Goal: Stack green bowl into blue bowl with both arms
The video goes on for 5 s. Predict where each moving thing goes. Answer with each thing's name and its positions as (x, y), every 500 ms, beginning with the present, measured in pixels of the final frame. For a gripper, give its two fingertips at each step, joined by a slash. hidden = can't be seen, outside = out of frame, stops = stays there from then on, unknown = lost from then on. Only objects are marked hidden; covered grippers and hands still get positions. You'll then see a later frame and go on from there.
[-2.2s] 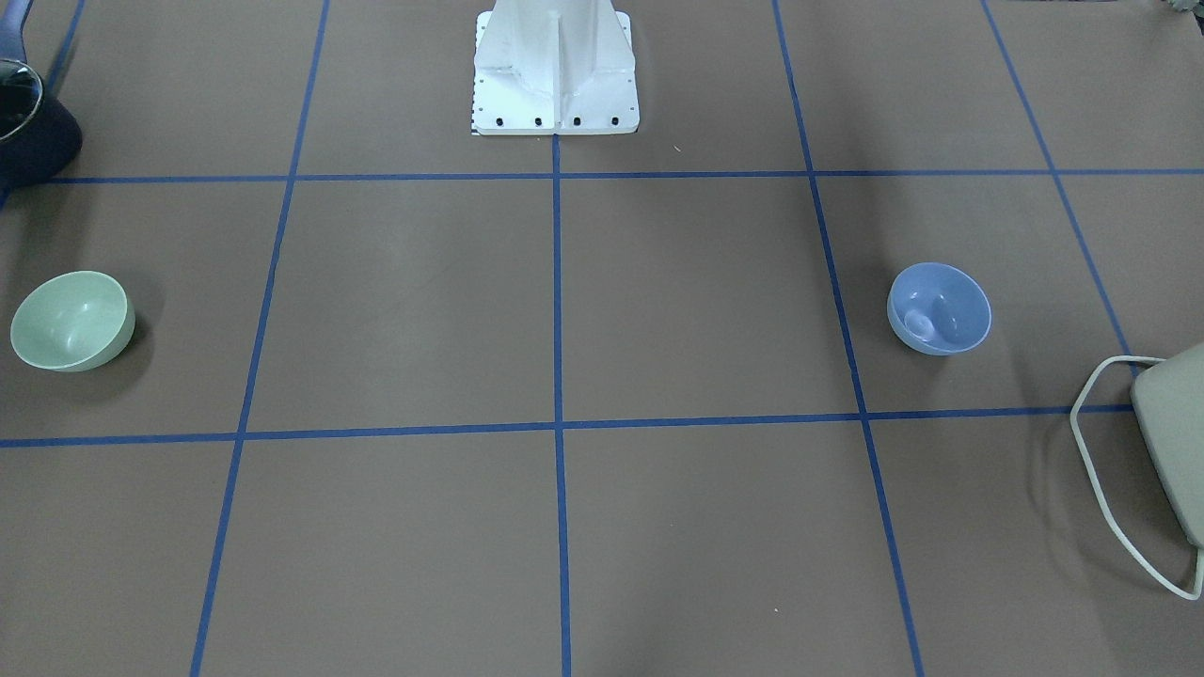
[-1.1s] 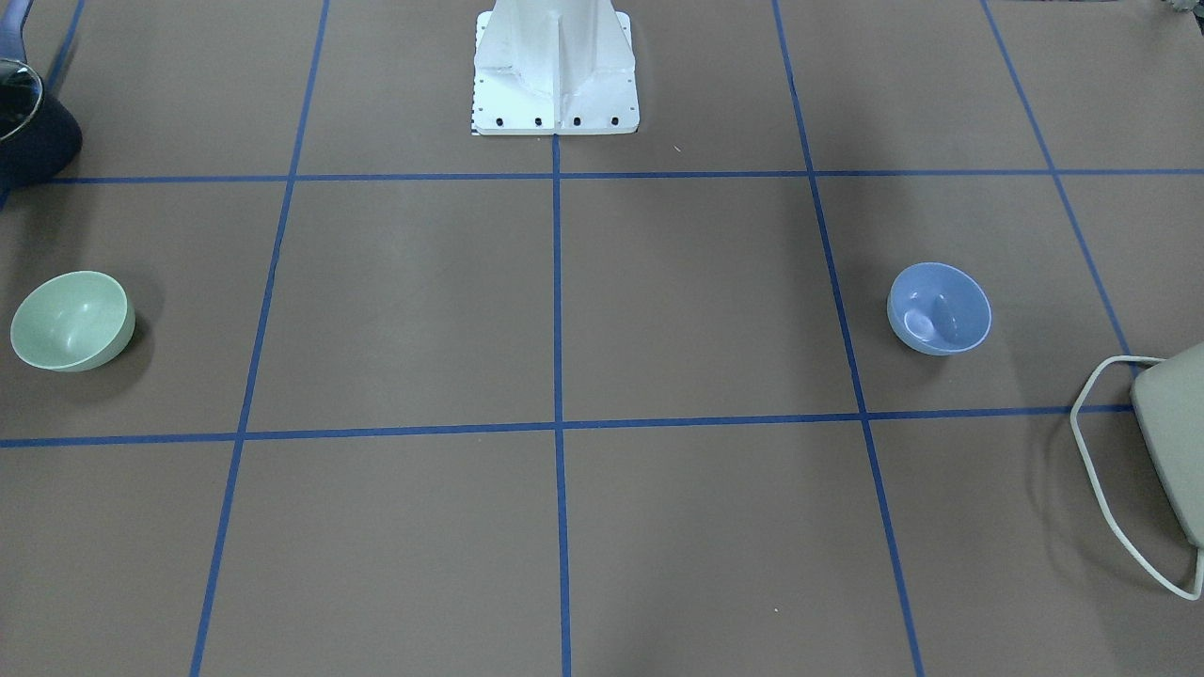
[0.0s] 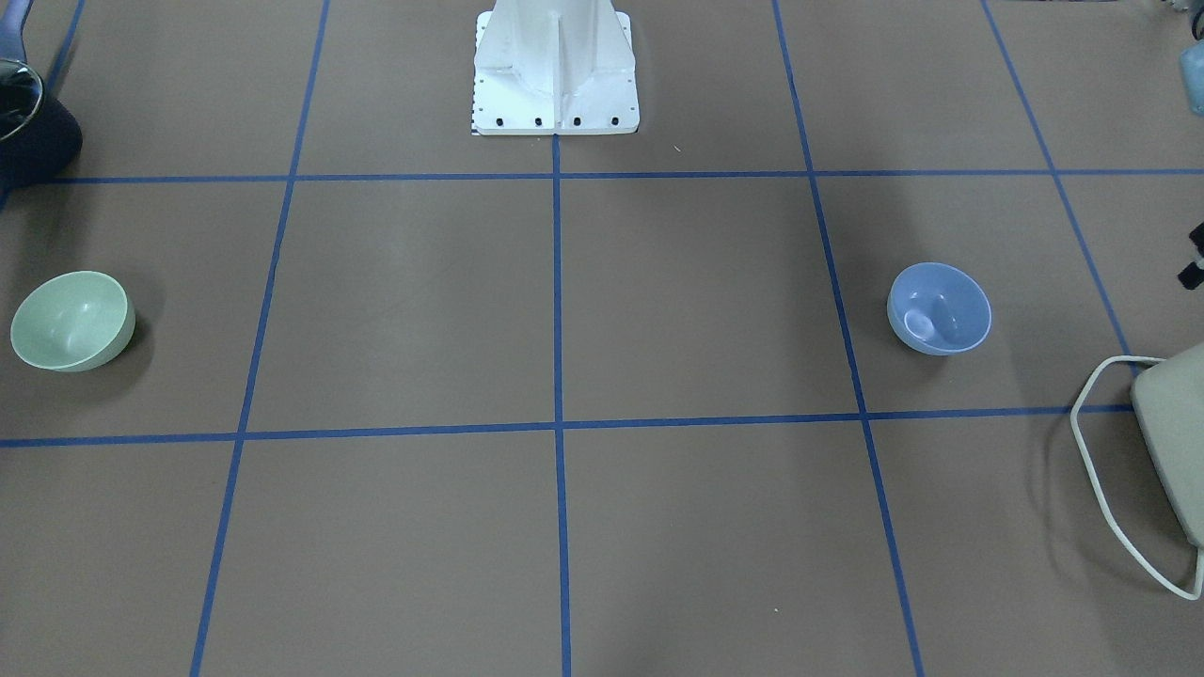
blue bowl: (939, 308) (939, 308) (939, 308) (938, 308) (937, 307) (929, 299) (860, 311) (759, 316) (631, 303) (571, 296) (562, 293)
robot's left gripper: outside/(1190, 284) (1108, 309)/(1042, 305) (1036, 304)/(976, 298) (1007, 311)/(975, 307) (991, 311)/(989, 311) (981, 305)/(979, 305) (933, 309)/(930, 309) (797, 313)/(795, 313) (662, 296)/(660, 296) (615, 286)/(613, 286) (611, 285)/(609, 285)

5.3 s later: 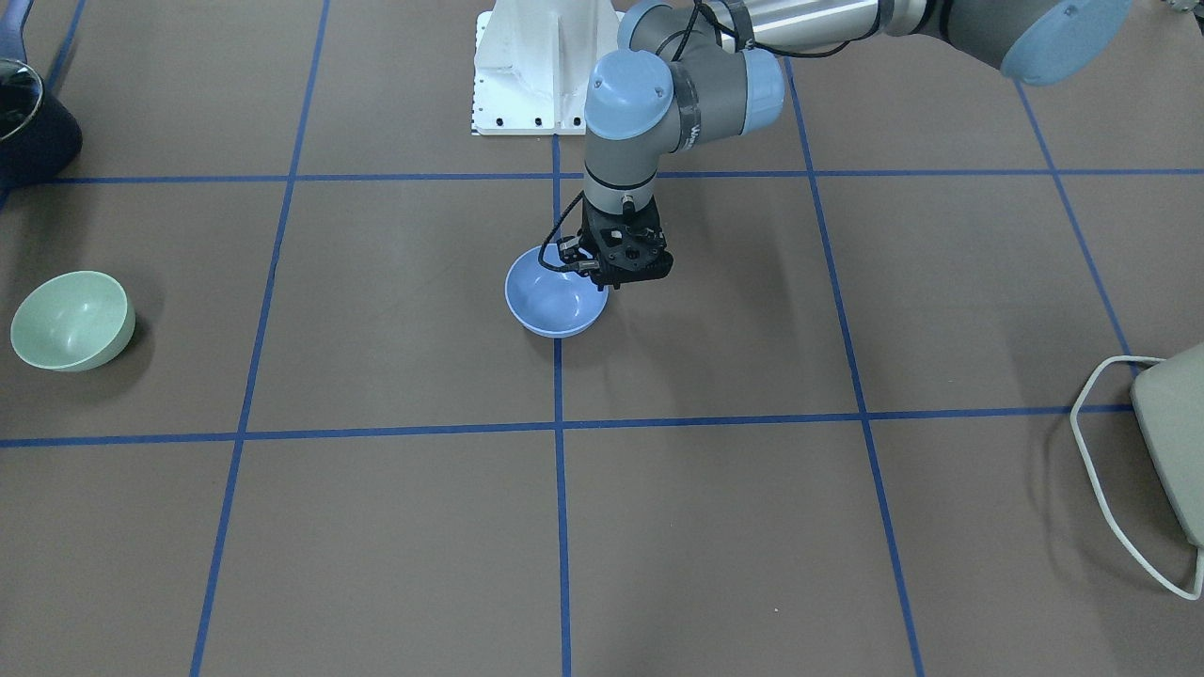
green bowl: (73, 322) (73, 322) (73, 322) (73, 322) (73, 322) (73, 322) (73, 322) (73, 322) (78, 320) (86, 318) (125, 313)
robot's left gripper: (612, 287)/(607, 287) (644, 272)/(585, 276) (838, 282)/(767, 278) (1138, 283)/(1056, 270) outside outside stops
robot's right gripper: outside outside outside outside outside (24, 321)/outside (37, 317)/outside (41, 315)/outside (36, 318)/(12, 323) (28, 321)/(25, 322) (52, 336)/(49, 337)

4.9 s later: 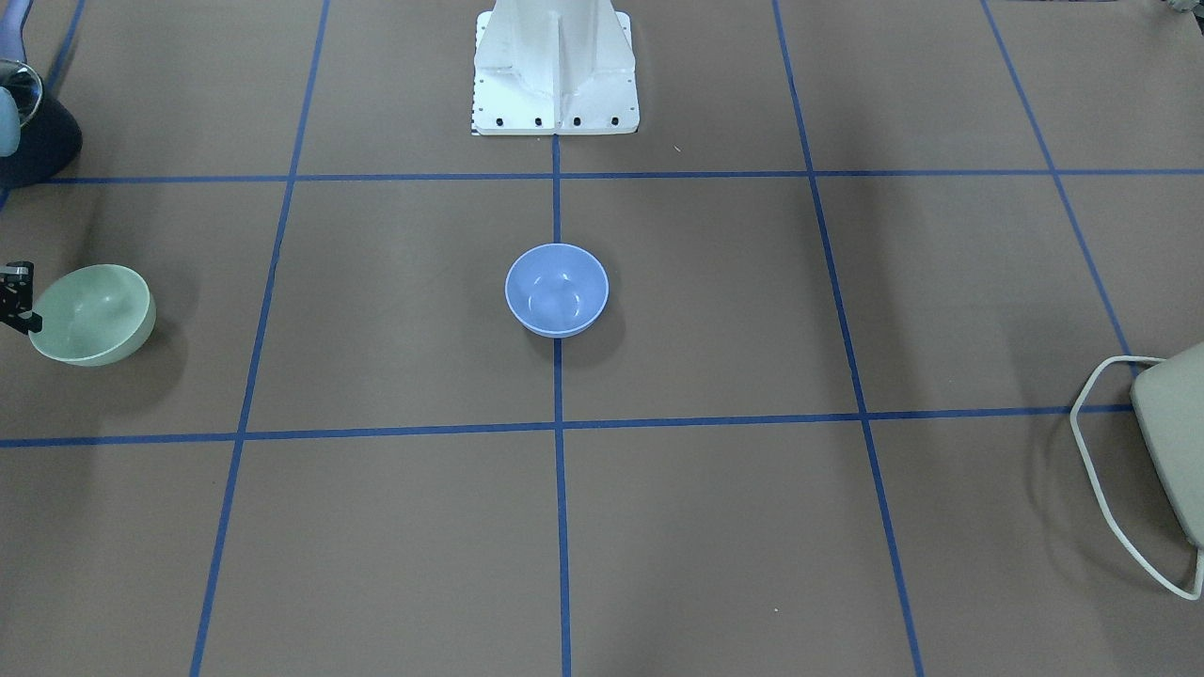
green bowl: (92, 316) (255, 303) (417, 290) (539, 278) (556, 270) (560, 271) (557, 277) stops
robot's right gripper: (44, 329)/(41, 330) (183, 354)/(179, 355) (398, 318)/(394, 318) (500, 267)/(496, 267) (518, 260)/(515, 260) (515, 265)/(512, 264) (511, 271)/(508, 271) (511, 276)/(507, 276) (520, 278)/(515, 278) (534, 273)/(485, 272) (427, 325)/(351, 328)

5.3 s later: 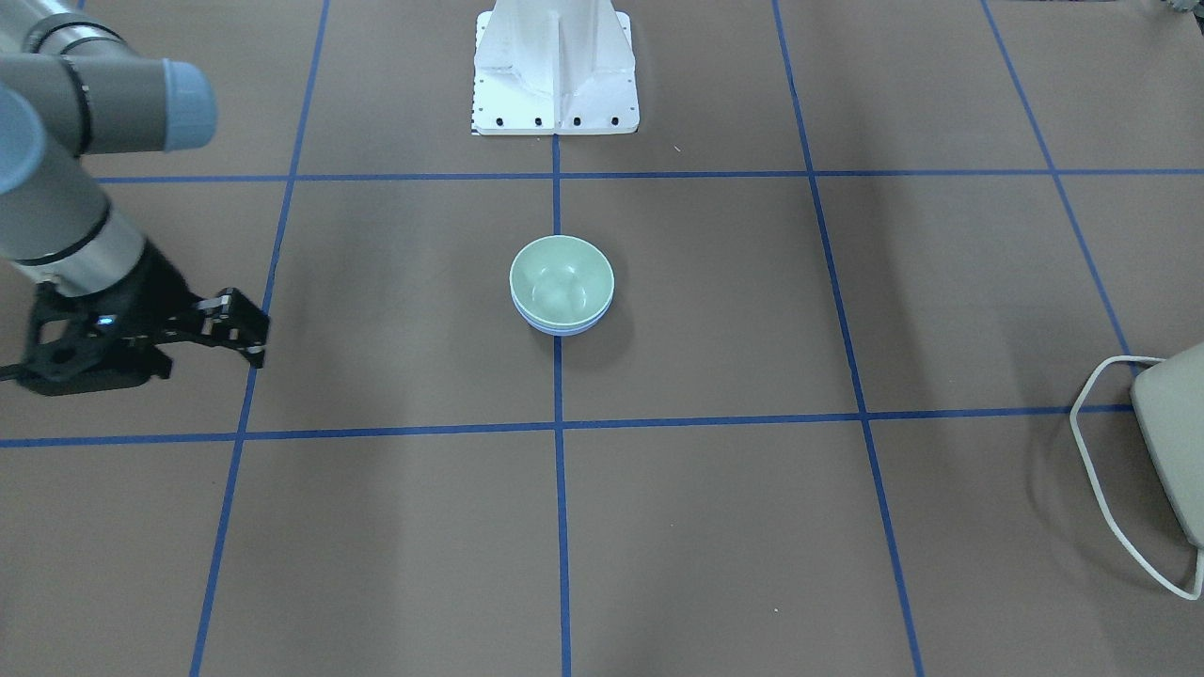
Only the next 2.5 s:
robot's right gripper: (267, 363)/(183, 372) outside outside outside stops

